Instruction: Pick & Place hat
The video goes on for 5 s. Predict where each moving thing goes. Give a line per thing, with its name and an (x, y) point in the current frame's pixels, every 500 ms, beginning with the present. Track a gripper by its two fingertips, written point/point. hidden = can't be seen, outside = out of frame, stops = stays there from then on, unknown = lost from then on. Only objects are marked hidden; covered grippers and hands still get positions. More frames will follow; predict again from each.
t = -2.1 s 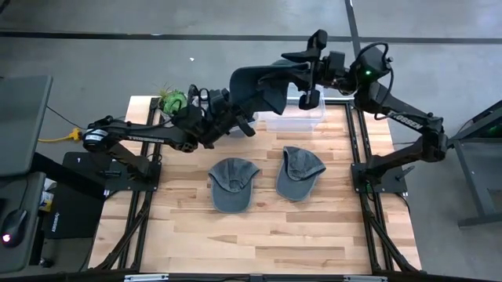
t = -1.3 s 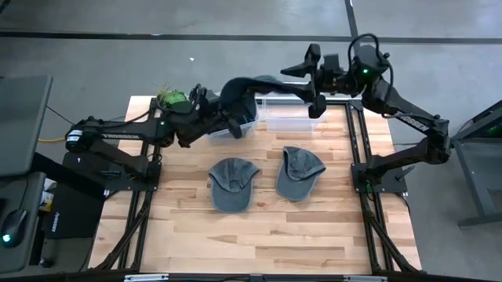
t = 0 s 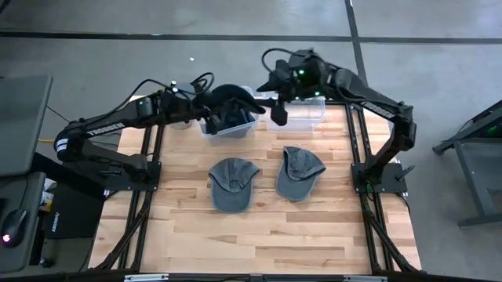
robot's left gripper: (223, 103)/(223, 103) (218, 108)/(218, 108) (217, 108)/(217, 109) (217, 108)/(217, 108) (218, 108)/(218, 108) (219, 105)/(219, 105) (219, 103)/(219, 103) (221, 101)/(221, 101) (221, 102)/(221, 102) (222, 102)/(223, 103) (203, 85)/(212, 98)
robot's right gripper: (256, 102)/(257, 92) (243, 106)/(246, 95) (238, 101)/(241, 91) (237, 103)/(240, 93) (237, 109)/(240, 99) (238, 113)/(241, 104) (239, 119)/(240, 109) (237, 115)/(240, 106) (240, 105)/(240, 104) (240, 104)/(240, 103) (245, 98)/(245, 98)

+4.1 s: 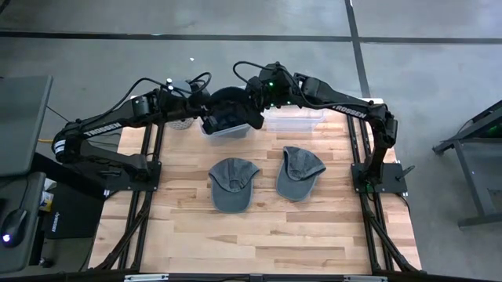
robot's left gripper: (222, 102)/(222, 102) (222, 102)/(224, 105) (196, 82)/(206, 95) (188, 90)/(196, 102) (194, 96)/(200, 108) (193, 101)/(199, 112) (192, 102)/(199, 113) (192, 104)/(199, 114) (194, 115)/(200, 125) (202, 148)/(208, 154) (198, 168)/(206, 172)
robot's right gripper: (240, 105)/(240, 104) (241, 103)/(241, 103) (245, 98)/(245, 98) (233, 101)/(233, 100) (232, 109)/(232, 109) (237, 105)/(237, 105) (236, 111)/(237, 109) (233, 108)/(235, 100) (245, 98)/(249, 88) (263, 130)/(267, 120) (266, 167)/(269, 158)

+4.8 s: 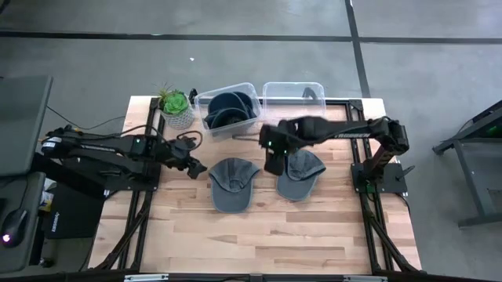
grey baseball cap: (233, 184) (233, 184) (233, 184) (233, 184) (234, 184) (238, 184) (245, 187) (249, 190) stops
robot's left gripper: (200, 163)/(207, 168) (199, 176)/(209, 179) (209, 188)/(218, 190) (214, 196)/(224, 197) (219, 199)/(228, 200) (223, 199)/(224, 199) (231, 195)/(231, 195) (228, 191)/(228, 191) (216, 191)/(216, 191) (206, 199)/(206, 199) (215, 200)/(215, 200)
robot's right gripper: (269, 157)/(272, 147) (266, 173)/(268, 163) (278, 173)/(279, 163) (292, 169)/(294, 159) (292, 169)/(295, 159) (292, 170)/(294, 161) (291, 176)/(292, 167) (283, 179)/(281, 169) (259, 187)/(255, 177) (255, 191)/(249, 183) (278, 203)/(274, 195)

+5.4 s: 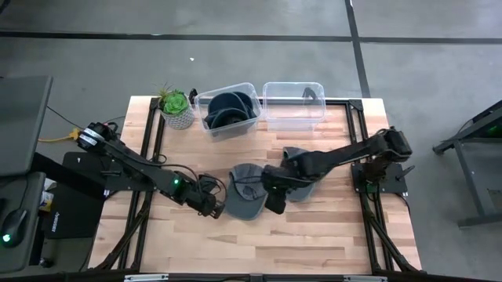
grey baseball cap: (248, 190) (248, 190) (248, 190) (248, 190) (248, 190) (247, 191) (244, 193) (244, 190) (247, 180) (252, 172) (254, 162)
robot's left gripper: (216, 202)/(216, 202) (208, 199)/(208, 199) (213, 192)/(213, 192) (213, 192)/(213, 192) (213, 192)/(213, 192) (212, 193)/(212, 193) (212, 193)/(212, 193) (207, 188)/(209, 191) (211, 184)/(214, 187) (215, 184)/(218, 187) (219, 179)/(222, 183)
robot's right gripper: (271, 198)/(275, 189) (263, 206)/(270, 203) (262, 203)/(269, 203) (259, 206)/(266, 207) (255, 200)/(262, 201) (257, 199)/(261, 198) (257, 200)/(257, 200) (262, 195)/(262, 195) (268, 176)/(268, 176) (277, 167)/(277, 167) (279, 157)/(279, 156)

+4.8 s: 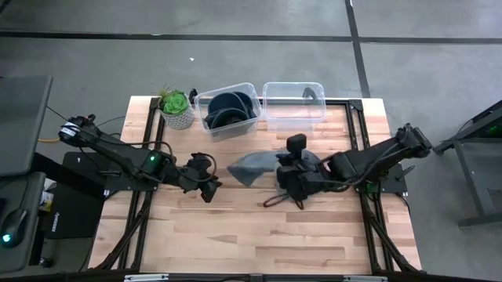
grey baseball cap: (256, 167) (252, 154) (249, 141) (249, 132) (250, 124) (249, 120) (247, 119) (246, 118) (244, 117) (247, 119) (267, 141)
robot's left gripper: (219, 180)/(222, 183) (220, 172)/(223, 175) (219, 159)/(223, 162) (228, 156)/(234, 164) (233, 144)/(242, 152) (247, 136)/(255, 144) (252, 134)/(257, 139) (253, 135)/(253, 135) (253, 134)/(253, 134) (253, 137)/(253, 137) (253, 159)/(253, 159)
robot's right gripper: (278, 157)/(278, 156) (279, 155)/(279, 155) (275, 145)/(276, 144) (271, 133)/(271, 132) (278, 124)/(278, 124) (274, 125)/(274, 125) (270, 128)/(270, 128) (270, 131)/(271, 130) (274, 129)/(275, 127) (297, 122)/(299, 118) (300, 137)/(299, 128)

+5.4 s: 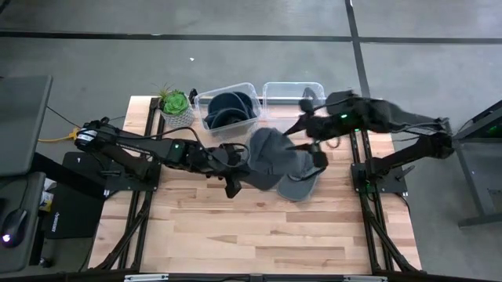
grey baseball cap: (271, 158) (267, 172) (267, 179) (268, 180) (268, 181) (269, 181) (275, 177) (283, 159) (296, 121) (291, 99) (285, 87)
robot's left gripper: (249, 172)/(249, 172) (243, 183)/(243, 183) (244, 187)/(244, 187) (245, 187)/(245, 187) (246, 187)/(246, 187) (246, 188)/(246, 188) (246, 187)/(247, 190) (243, 169)/(246, 180) (255, 136)/(261, 146) (282, 103)/(283, 112) (281, 92)/(279, 100)
robot's right gripper: (287, 148)/(284, 135) (270, 155)/(266, 144) (259, 162)/(253, 152) (255, 181)/(248, 171) (251, 185)/(245, 175) (247, 181)/(246, 180) (249, 180)/(248, 179) (265, 158)/(265, 158) (299, 105)/(299, 104) (316, 73)/(317, 72) (292, 76)/(292, 75)

